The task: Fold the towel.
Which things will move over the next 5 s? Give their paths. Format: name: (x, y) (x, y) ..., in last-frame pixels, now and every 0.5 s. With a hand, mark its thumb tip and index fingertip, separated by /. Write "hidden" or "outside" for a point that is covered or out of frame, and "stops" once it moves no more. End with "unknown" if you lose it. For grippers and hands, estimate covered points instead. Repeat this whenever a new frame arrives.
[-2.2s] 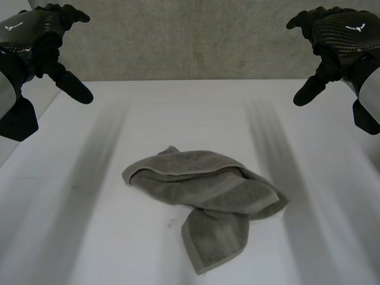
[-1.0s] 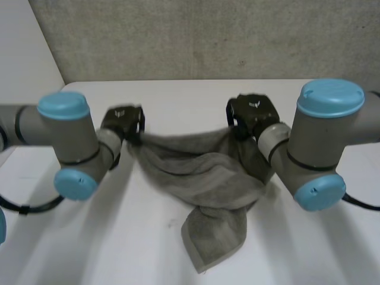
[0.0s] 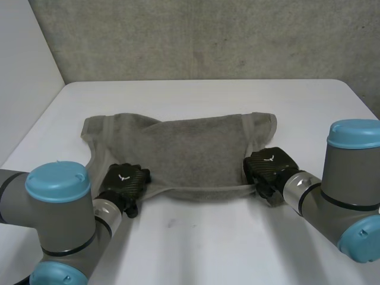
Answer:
grey towel: (181, 157) (180, 159) (179, 159) (177, 160) (177, 160) (177, 160) (177, 160) (178, 158) (178, 160) (175, 167) (174, 155)
left robot hand: (133, 214)/(147, 181) (107, 210)/(119, 173) (100, 208)/(113, 174) (92, 206)/(106, 175) (89, 204)/(104, 174) (89, 201)/(105, 171) (89, 199)/(105, 169) (85, 188)/(99, 165) (72, 166)/(84, 150) (47, 129)/(58, 116) (62, 91)/(76, 78)
right robot hand: (263, 194)/(250, 182) (269, 189)/(257, 176) (268, 191)/(256, 179) (267, 193)/(256, 181) (267, 195)/(255, 183) (267, 197)/(255, 185) (267, 199)/(255, 186) (268, 196)/(255, 183) (278, 178)/(265, 158) (305, 139)/(287, 100) (201, 214)/(186, 155)

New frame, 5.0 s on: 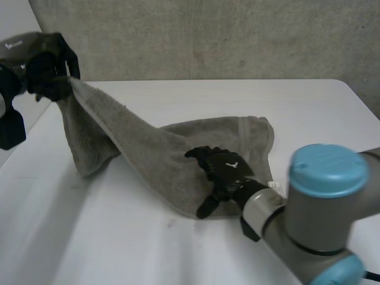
grey towel: (174, 155) (176, 155) (177, 155) (194, 166) (205, 132) (194, 89) (207, 156) (208, 156) (209, 157) (209, 151) (208, 140)
left robot hand: (62, 91)/(76, 78) (65, 100)/(78, 88) (69, 108)/(80, 97) (76, 133)/(87, 124) (78, 100)/(88, 94) (82, 58)/(89, 51) (103, 159)/(113, 150) (99, 159)/(109, 150) (95, 158)/(105, 150) (83, 150)/(94, 142) (66, 137)/(78, 129)
right robot hand: (201, 214)/(186, 155) (235, 189)/(223, 146) (269, 164)/(260, 136) (299, 158)/(286, 141) (314, 117)/(295, 98) (303, 84)/(290, 58) (285, 190)/(272, 158) (296, 200)/(286, 171) (306, 210)/(299, 185) (330, 181)/(321, 163) (363, 127)/(348, 118)

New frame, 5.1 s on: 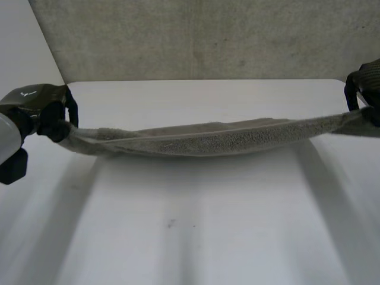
grey towel: (208, 138) (207, 146) (206, 155) (206, 158) (206, 158) (230, 160) (224, 164) (220, 166) (220, 167) (209, 166) (197, 168)
left robot hand: (62, 134)/(75, 126) (82, 131)/(87, 109) (102, 128)/(100, 91) (108, 143)/(104, 97) (104, 172)/(103, 119) (104, 173)/(102, 120) (103, 173)/(101, 120) (105, 171)/(104, 116) (116, 165)/(117, 108) (125, 156)/(126, 96) (140, 147)/(142, 88)
right robot hand: (369, 116)/(354, 109) (344, 118)/(330, 95) (319, 119)/(305, 81) (314, 141)/(302, 105) (323, 178)/(313, 153) (363, 153)/(357, 139) (248, 172)/(232, 152) (205, 179)/(185, 144) (260, 169)/(245, 132) (236, 182)/(224, 166) (199, 183)/(186, 152)

